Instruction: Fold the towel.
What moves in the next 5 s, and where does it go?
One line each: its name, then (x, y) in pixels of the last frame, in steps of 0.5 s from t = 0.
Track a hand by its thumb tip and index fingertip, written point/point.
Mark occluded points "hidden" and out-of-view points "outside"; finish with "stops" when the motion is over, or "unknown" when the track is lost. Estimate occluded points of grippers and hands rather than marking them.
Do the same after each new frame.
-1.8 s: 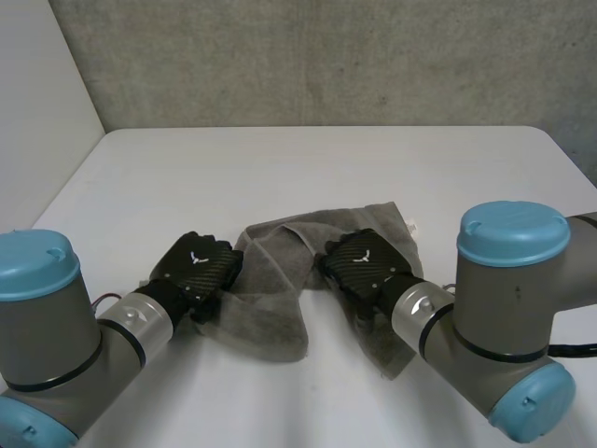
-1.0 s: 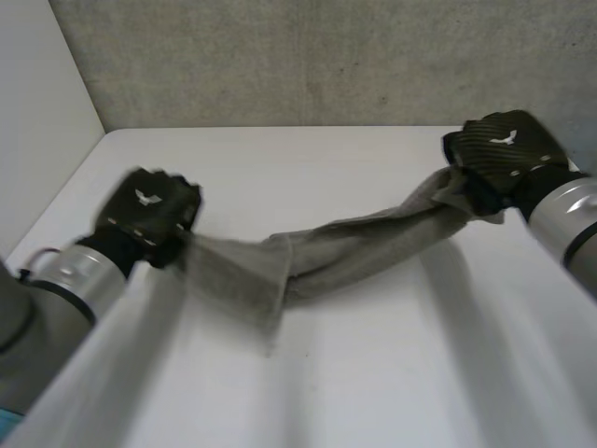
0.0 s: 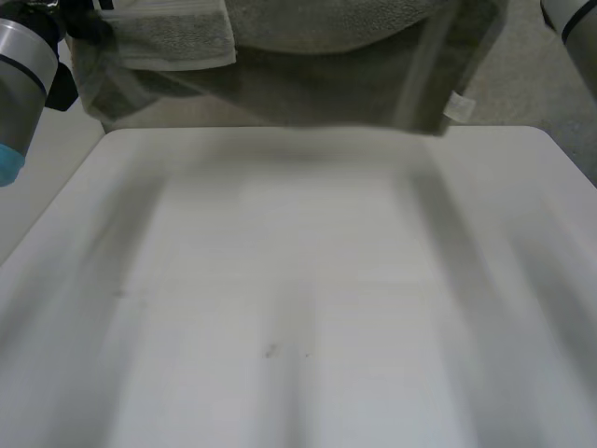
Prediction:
gray towel: (285, 51) (271, 240) (276, 241) (276, 241) (276, 242) (278, 239) (280, 225) (317, 247) (298, 136) (294, 160) (306, 230)
left black robot hand: (98, 35)/(108, 13) (143, 248)/(153, 232) (192, 254)/(215, 173) (221, 277)/(226, 223) (238, 293)/(233, 257) (189, 257)/(185, 239) (119, 185)/(129, 166) (124, 171)/(136, 155) (102, 72)/(114, 60) (113, 141)/(124, 129) (129, 226)/(140, 212)
right black robot hand: outside (426, 268)/(399, 241) (443, 296)/(415, 268) (440, 306)/(412, 277) (438, 311)/(410, 281) (439, 311)/(412, 282) (496, 197)/(470, 166) (484, 174)/(457, 149) (476, 86)/(454, 64) (463, 185)/(434, 159) (454, 307)/(415, 254)

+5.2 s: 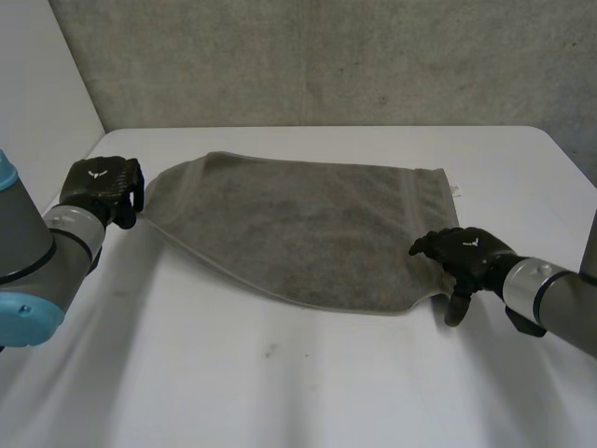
gray towel: (306, 230) (307, 228) (309, 231) (311, 234) (312, 236) (314, 238) (318, 250) (323, 268) (326, 268) (327, 263) (328, 259)
left black robot hand: (128, 224)/(138, 209) (128, 229)/(138, 214) (121, 237)/(131, 221) (112, 250)/(123, 233) (105, 266)/(117, 249) (99, 281)/(112, 264) (112, 274)/(126, 259) (139, 252)/(152, 238) (150, 242)/(165, 210) (157, 236)/(173, 181) (163, 237)/(180, 163)
right black robot hand: (452, 322)/(412, 252) (469, 291)/(448, 257) (477, 300)/(449, 248) (487, 313)/(448, 250) (500, 311)/(464, 263) (513, 308)/(479, 277) (513, 286)/(483, 262) (505, 250)/(478, 229) (500, 239)/(472, 205) (496, 234)/(464, 184) (495, 246)/(462, 186)

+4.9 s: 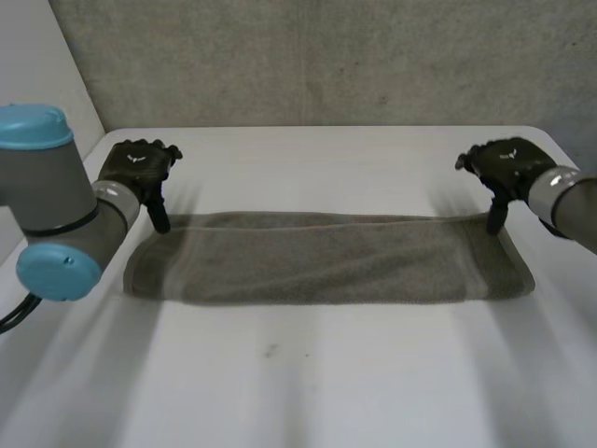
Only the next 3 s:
gray towel: (328, 259) (328, 259) (392, 267) (352, 272) (327, 274) (326, 274) (280, 275)
left black robot hand: (163, 231)/(180, 157) (164, 265)/(178, 187) (164, 267)/(177, 187) (163, 268)/(176, 187) (164, 270)/(177, 189) (168, 271)/(181, 190) (169, 267)/(183, 184)
right black robot hand: (493, 231)/(458, 167) (504, 307)/(479, 264) (595, 275)/(580, 249) (383, 307)/(358, 280) (298, 294)/(252, 233) (435, 318)/(402, 282) (250, 340)/(212, 313)

